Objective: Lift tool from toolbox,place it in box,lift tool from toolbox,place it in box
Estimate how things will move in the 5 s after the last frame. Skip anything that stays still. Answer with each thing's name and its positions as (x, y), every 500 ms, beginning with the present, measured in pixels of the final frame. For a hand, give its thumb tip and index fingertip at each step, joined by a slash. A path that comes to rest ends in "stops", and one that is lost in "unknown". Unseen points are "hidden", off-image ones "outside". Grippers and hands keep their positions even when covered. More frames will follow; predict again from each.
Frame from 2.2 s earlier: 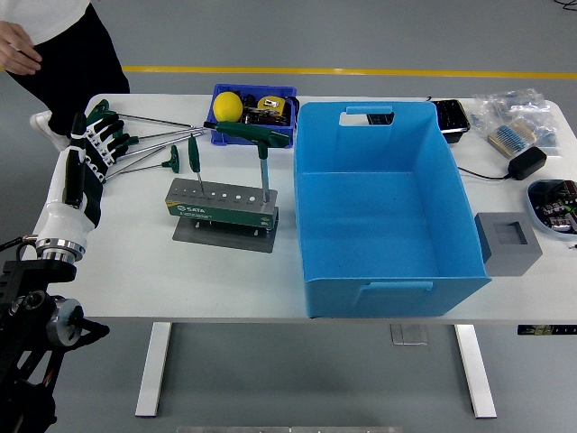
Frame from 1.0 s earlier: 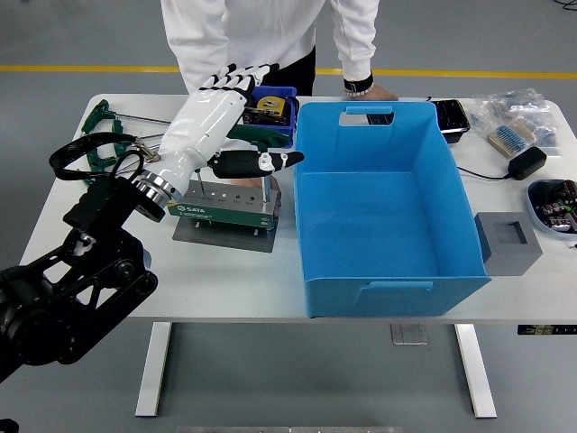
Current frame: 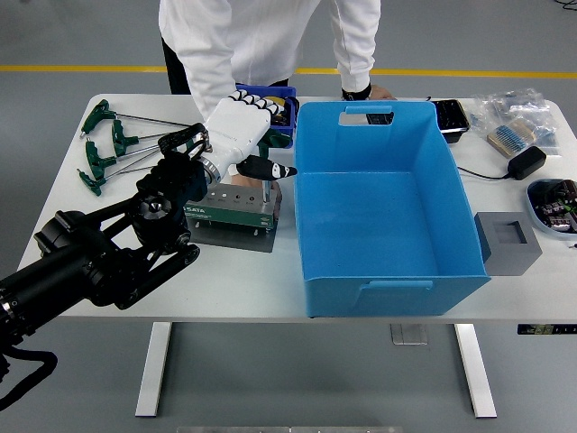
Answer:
large green T-handle hex key: (257, 157) (257, 157) (257, 157) (259, 160) (260, 161) (261, 161) (261, 161) (263, 161) (278, 157) (298, 128) (338, 68)
small green T-handle hex key: (197, 168) (197, 168) (197, 168) (197, 168) (197, 168) (197, 168) (197, 168) (200, 169) (214, 174) (220, 177) (219, 175)
grey and green SATA tool rack: (224, 214) (224, 214) (224, 214) (224, 214) (224, 215) (225, 216) (225, 216) (227, 216) (239, 219) stops
large light blue plastic box: (385, 211) (385, 211) (385, 211) (385, 211) (385, 211) (385, 211) (385, 211) (385, 211) (385, 211) (390, 211) (405, 212)
white and black robot hand: (297, 171)/(283, 110) (292, 162)/(270, 114) (293, 159)/(264, 117) (296, 161)/(265, 124) (297, 159)/(264, 129) (295, 157)/(262, 130) (294, 155)/(261, 130) (296, 154)/(263, 128) (314, 151)/(282, 121) (336, 119)/(303, 86) (382, 46)/(339, 13)
human hand on the right: (371, 102)/(396, 100) (371, 102)/(396, 100) (371, 102)/(396, 100) (371, 102)/(396, 100) (371, 102)/(396, 100) (371, 102)/(396, 100) (371, 102)/(396, 100) (371, 102)/(396, 100) (371, 102)/(396, 100) (371, 102)/(396, 100) (384, 92)/(404, 92)

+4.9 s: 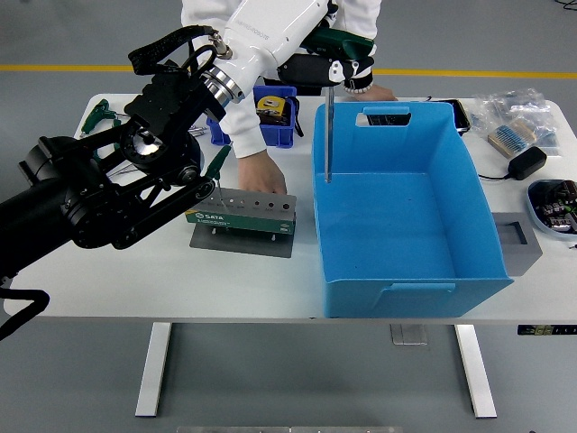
large green T-handle hex key: (330, 79) (388, 99) (396, 157) (362, 174) (322, 200) (303, 219) (326, 213) (369, 204) (374, 244) stops
small green T-handle hex key: (218, 176) hidden (208, 173) (206, 173) (203, 173) (201, 175) (200, 175) (201, 176) hidden (207, 177) hidden
large light blue plastic box: (405, 212) (404, 211) (386, 209) (375, 207) stops
white and black robot hand: (373, 60)/(331, 24) (434, 77)/(388, 43) (439, 140)/(400, 107) (398, 159)/(366, 131) (379, 160)/(348, 144) (389, 169)/(360, 155) (402, 173)/(373, 156) (410, 171)/(380, 154) (356, 162)/(333, 143) (307, 180)/(288, 154) (263, 205)/(252, 174)
human hand on the left: (287, 194)/(278, 202) (286, 193)/(277, 202) (272, 184)/(261, 197) (251, 182)/(239, 195) (242, 185)/(230, 196) (242, 185)/(229, 197) (242, 185)/(229, 197) (242, 185)/(229, 197) (241, 185)/(229, 197) (241, 185)/(230, 197) (244, 188)/(234, 198)
human hand on the right: (371, 103)/(398, 101) outside (353, 108)/(380, 113) (353, 109)/(383, 118) (353, 109)/(384, 121) (356, 117)/(379, 140) (365, 141)/(379, 165) (375, 174)/(386, 183) (371, 188)/(382, 201) (373, 44)/(368, 61) (357, 99)/(376, 97)

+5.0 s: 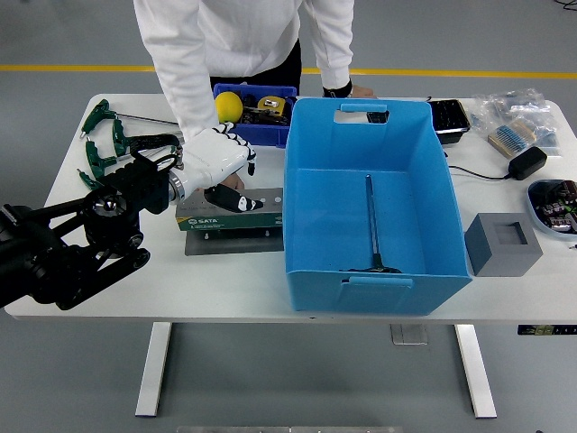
small green T-handle hex key: hidden hidden hidden hidden hidden hidden hidden hidden (209, 180) (239, 156) (307, 141)
grey and green SATA tool rack: (232, 221) (233, 228) (233, 228) (233, 228) (232, 228) (231, 230) (230, 230) (229, 228) (232, 229) stops
white and black robot hand: (263, 205)/(252, 174) (247, 217)/(235, 185) (237, 224)/(222, 194) (233, 225)/(214, 198) (236, 226)/(211, 201) (235, 227)/(209, 202) (232, 226)/(205, 200) (230, 217)/(205, 191) (234, 201)/(210, 177) (269, 163)/(238, 139) (343, 144)/(301, 121)
human hand on the left: (244, 188)/(234, 198) (249, 194)/(240, 203) (248, 194)/(239, 203) (248, 194)/(238, 203) (247, 195)/(235, 202) (240, 186)/(227, 189) (191, 109)/(180, 110) (133, 16)/(122, 16) outside outside outside
human hand on the right: (357, 99)/(376, 97) (357, 99)/(375, 97) (357, 99)/(375, 97) (357, 99)/(375, 97) (357, 99)/(375, 97) (357, 99)/(375, 97) (357, 99)/(376, 97) (280, 87)/(297, 88) (88, 58)/(96, 65) outside outside

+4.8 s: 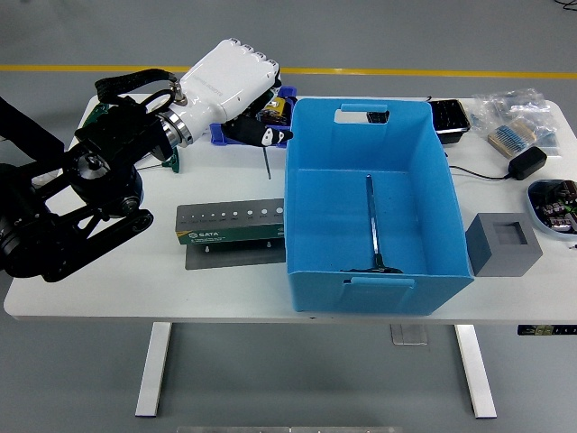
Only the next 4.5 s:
small green T-handle hex key: (260, 133) (379, 154) (364, 155) (351, 202) (339, 232) stops
white and black robot hand: (292, 135)/(255, 110) (418, 157)/(369, 136) (397, 183)/(372, 152) (396, 184)/(379, 153) (402, 132)/(385, 104) (326, 85)/(331, 82) (215, 108)/(231, 116) (147, 125)/(170, 133) (127, 129)/(156, 138) (118, 122)/(150, 130)

